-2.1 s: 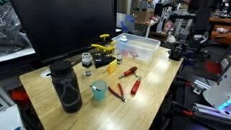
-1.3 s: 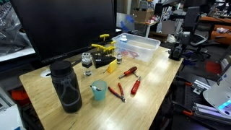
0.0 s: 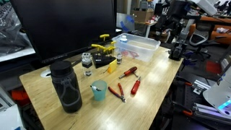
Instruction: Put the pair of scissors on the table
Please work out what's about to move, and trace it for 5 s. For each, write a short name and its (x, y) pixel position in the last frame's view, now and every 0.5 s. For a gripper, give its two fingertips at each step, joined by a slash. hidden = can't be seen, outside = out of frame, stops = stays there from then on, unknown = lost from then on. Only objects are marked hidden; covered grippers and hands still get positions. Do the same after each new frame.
gripper: (168, 43)/(157, 40) (161, 32)/(149, 27) (161, 29)/(149, 26) (158, 30)/(147, 27) (158, 30)/(147, 27) (155, 36)/(144, 32) (147, 39)/(138, 34) (141, 42)/(132, 38) (141, 42)/(132, 38) (139, 43)/(130, 38) (136, 45)/(128, 40)

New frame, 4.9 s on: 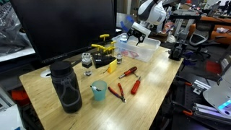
gripper: (136, 45)/(128, 40) (135, 45)/(127, 40) (134, 45)/(126, 40) (129, 52)/(122, 48) (129, 52)/(122, 48) (130, 53)/(122, 49) (128, 54)/(121, 49) (128, 54)/(121, 51) (127, 54)/(123, 53) (127, 54)/(123, 53) (125, 51)/(121, 49)

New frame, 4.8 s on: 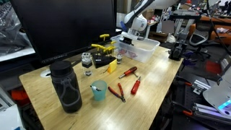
red-handled scissors: (123, 51) (124, 48) (124, 44) (124, 41) (124, 45) (123, 50) (123, 54) (128, 59) (130, 60) (128, 60) (124, 60)
gripper: (126, 53)/(122, 52) (125, 49)/(121, 48) (126, 47)/(122, 45) (127, 43)/(123, 41) (128, 41)/(123, 37) (126, 48)/(122, 45) (126, 57)/(121, 55) (132, 62)/(127, 61) (136, 63)/(130, 62) (130, 61)/(125, 59) (128, 64)/(123, 61)

